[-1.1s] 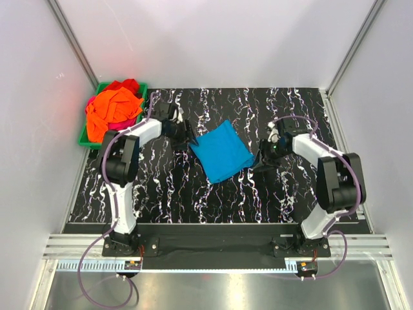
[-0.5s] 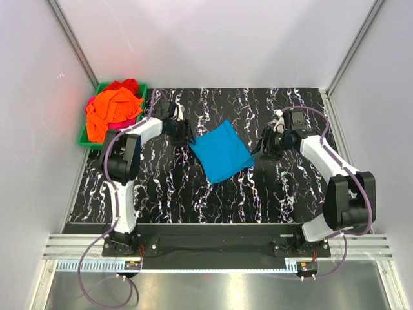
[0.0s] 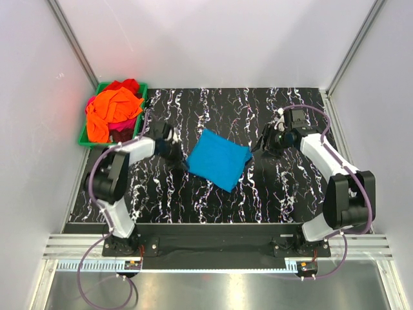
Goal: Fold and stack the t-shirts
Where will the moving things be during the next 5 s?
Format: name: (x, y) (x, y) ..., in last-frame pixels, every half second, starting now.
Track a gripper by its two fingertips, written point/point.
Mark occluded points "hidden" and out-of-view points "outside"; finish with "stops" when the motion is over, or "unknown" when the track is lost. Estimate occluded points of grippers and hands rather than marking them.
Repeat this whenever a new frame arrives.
folded blue t-shirt: (219, 160) (218, 161) (217, 163) (216, 164) (216, 164) (216, 164) (220, 162) (232, 155) (264, 130) (293, 110) (300, 108)
robot's left gripper: (189, 169)/(189, 169) (185, 151)/(196, 147) (189, 147)/(198, 146) (192, 143)/(199, 142) (185, 142)/(195, 139) (177, 161)/(188, 157) (185, 164)/(192, 162) (197, 151)/(203, 148) (189, 153)/(198, 150) (187, 164)/(196, 162) (188, 162)/(197, 160)
robot's right gripper: (251, 152)/(260, 156) (240, 145)/(250, 148) (240, 147)/(249, 148) (244, 148)/(244, 148) (242, 145)/(250, 147) (238, 159)/(250, 164) (237, 164)/(239, 165) (251, 157)/(253, 158) (282, 127)/(283, 128) (313, 112)/(314, 112) (318, 105)/(322, 107)

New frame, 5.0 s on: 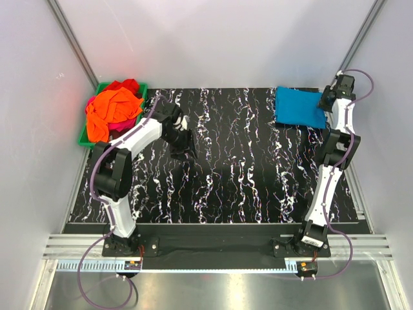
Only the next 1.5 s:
robot's left gripper: (188, 161)/(197, 159) (189, 155)/(198, 153) (188, 154)/(197, 152) (188, 149)/(197, 146)
robot's right gripper: (317, 105)/(323, 107) (304, 96)/(305, 96) (282, 116)/(282, 116) (280, 113)/(285, 115)

